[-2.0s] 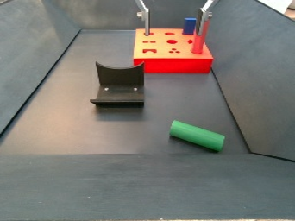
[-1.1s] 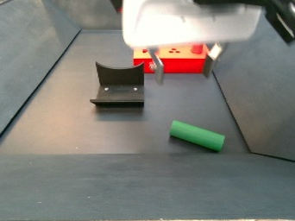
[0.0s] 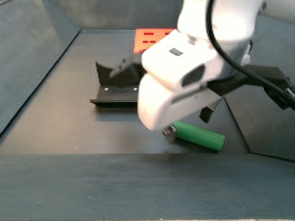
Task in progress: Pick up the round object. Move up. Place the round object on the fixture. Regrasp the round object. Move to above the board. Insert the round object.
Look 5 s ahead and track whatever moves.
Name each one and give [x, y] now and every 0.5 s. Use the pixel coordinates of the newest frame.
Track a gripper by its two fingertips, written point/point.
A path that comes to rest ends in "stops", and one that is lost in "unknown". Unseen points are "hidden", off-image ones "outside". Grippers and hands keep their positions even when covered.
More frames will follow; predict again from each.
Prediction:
green cylinder: [197, 136] [198, 134] [200, 132] [201, 129] [202, 120] [205, 108] [208, 93] [213, 78] [220, 57] [190, 29] [162, 14]
gripper: [172, 139]/[202, 121] [175, 141]/[199, 122] [183, 133]/[193, 125] [185, 133]/[196, 125] [184, 125]/[195, 117] [186, 111]/[197, 103] [188, 97]/[200, 90] [192, 83]/[204, 75] [197, 61]/[210, 54] [170, 34]/[187, 32] [147, 18]/[165, 19]

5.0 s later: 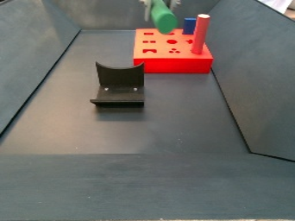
green cylinder: [162, 14] [144, 17] [126, 20] [120, 21] [118, 21] [120, 45] [120, 72] [118, 78] stops
gripper: [147, 18]/[165, 19] [131, 12]/[150, 13] [117, 22]/[135, 23] [108, 21]/[126, 22] [109, 19]/[127, 20] [112, 41]/[128, 40] [112, 69]/[127, 68] [102, 72]/[135, 72] [98, 51]/[133, 50] [95, 25]/[133, 23] [97, 7]/[135, 4]

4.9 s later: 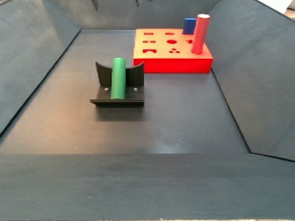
green cylinder: [118, 78] [118, 78] [118, 78] [118, 78] [118, 78] [118, 78] [118, 78] [118, 78] [116, 72] [109, 57] [102, 41]
gripper: [98, 6]/[135, 3] [97, 9]/[135, 4] [96, 11]/[135, 5] [96, 10]/[136, 5] [96, 7]/[137, 5] [95, 5]/[137, 4] [101, 31]/[139, 28] [104, 57]/[140, 54] [105, 74]/[138, 71] [108, 66]/[124, 65] [96, 37]/[114, 38]

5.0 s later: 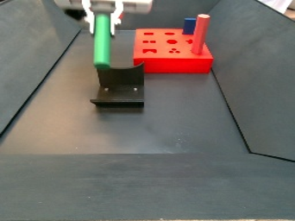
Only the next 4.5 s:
green cylinder: [102, 41] [108, 22] [114, 4] hidden hidden hidden hidden [169, 6] [171, 17] [174, 23]
gripper: [96, 37]/[114, 38] outside outside outside outside outside outside outside [165, 14]/[177, 15] [166, 19]/[178, 20]

